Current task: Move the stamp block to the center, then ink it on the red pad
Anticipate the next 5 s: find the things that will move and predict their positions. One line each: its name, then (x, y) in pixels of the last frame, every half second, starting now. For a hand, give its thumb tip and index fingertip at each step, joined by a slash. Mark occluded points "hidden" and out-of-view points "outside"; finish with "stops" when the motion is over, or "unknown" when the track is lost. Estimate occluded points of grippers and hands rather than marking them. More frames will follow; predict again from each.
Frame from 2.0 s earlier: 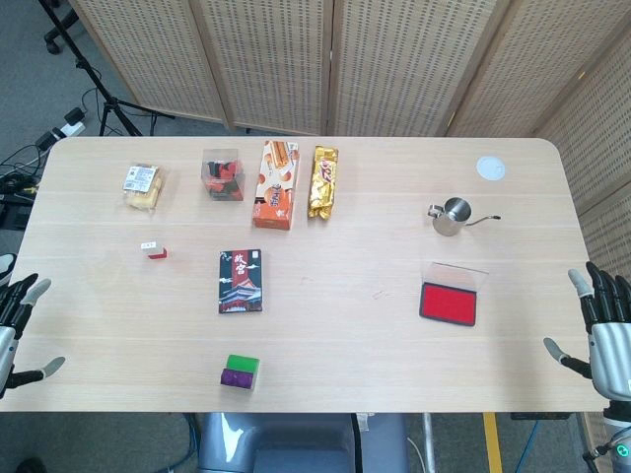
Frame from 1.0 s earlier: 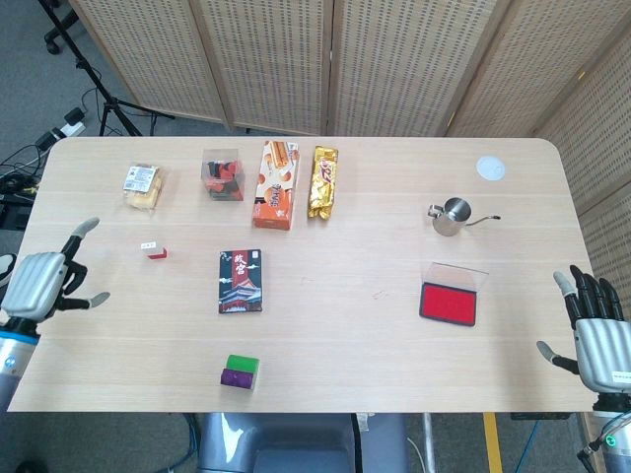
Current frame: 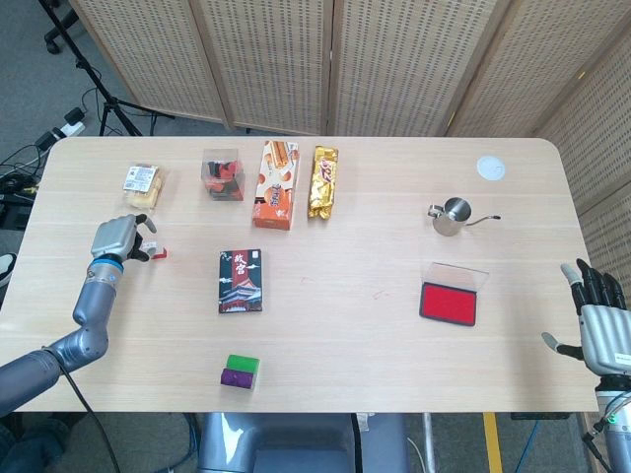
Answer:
small white and red stamp block: (154, 250) (154, 250) (153, 250) (186, 252) (275, 273) (321, 268) (320, 264) (319, 265) (316, 267) stops
left robot hand: (155, 250)/(155, 232) (156, 252)/(156, 241) (151, 251)/(151, 242) (182, 253)/(184, 245) (270, 274)/(273, 264) (319, 270)/(322, 260) (319, 266)/(321, 256) (318, 267)/(320, 257) (316, 268)/(317, 258) (317, 271)/(318, 258) (312, 270)/(313, 238)
right robot hand: (542, 333)/(562, 265) (543, 333)/(563, 265) (542, 334)/(563, 265) (544, 334)/(565, 265) (546, 333)/(569, 264) (552, 332)/(578, 263) (556, 331)/(583, 263) stops

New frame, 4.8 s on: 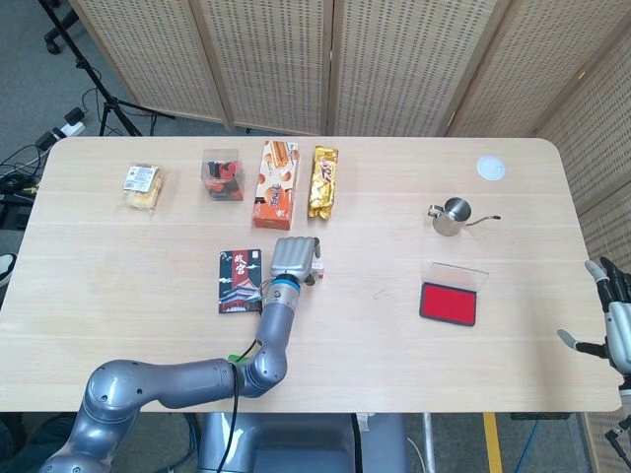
left robot hand: (317, 273)/(318, 256) (298, 264)/(299, 210) (184, 232)/(183, 157) (93, 282)/(72, 207) (94, 290)/(76, 213) (94, 294)/(76, 216) stops
right robot hand: (558, 330)/(586, 262) (557, 331)/(584, 262) (544, 335)/(565, 266) (507, 310)/(510, 239) (405, 292)/(398, 225) (335, 280)/(327, 229) (318, 277)/(317, 250) (315, 275)/(315, 255) (317, 274)/(317, 259) stops

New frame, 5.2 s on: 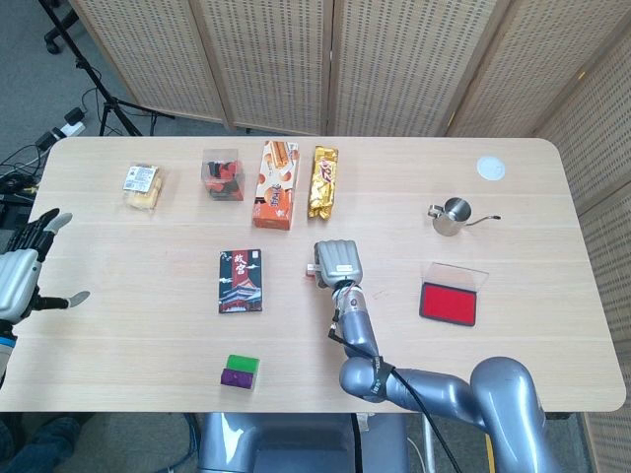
small white and red stamp block: (314, 270) (318, 264) (391, 273) (450, 291) (456, 304) (455, 306) (455, 308) (452, 305) (433, 301) (399, 311) (390, 312)
left robot hand: (90, 293)/(71, 215) (95, 297)/(81, 219) (102, 302)/(90, 224) (107, 306)/(98, 229) stops
right robot hand: (317, 273)/(317, 263) (322, 268)/(321, 257) (397, 277)/(396, 266) (456, 295)/(456, 284) (460, 308)/(460, 297) (459, 310)/(459, 299) (458, 313)/(458, 302) (454, 309)/(455, 299) (436, 304)/(437, 293) (405, 313)/(404, 301) (397, 314)/(395, 303)

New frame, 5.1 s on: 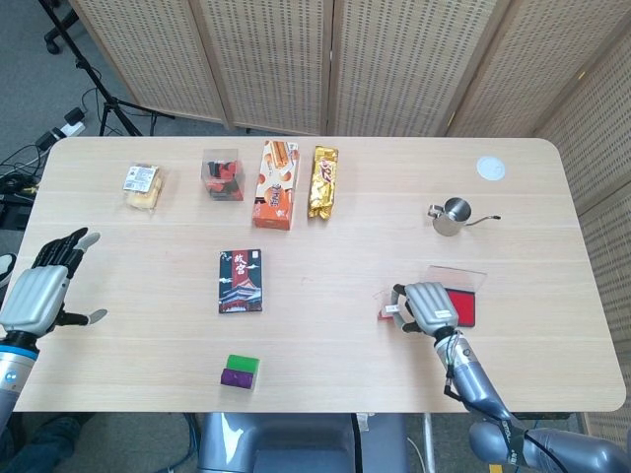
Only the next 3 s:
left robot hand: (107, 310)/(100, 234) (108, 312)/(102, 236) (108, 313)/(104, 237) (108, 313)/(103, 237) (105, 314)/(98, 236) (94, 324)/(83, 245) (81, 343)/(68, 265)
right robot hand: (395, 314)/(393, 304) (399, 316)/(397, 305) (404, 321)/(399, 310) (402, 318)/(397, 300) (407, 315)/(401, 289) (446, 313)/(444, 266) (503, 335)/(517, 269)

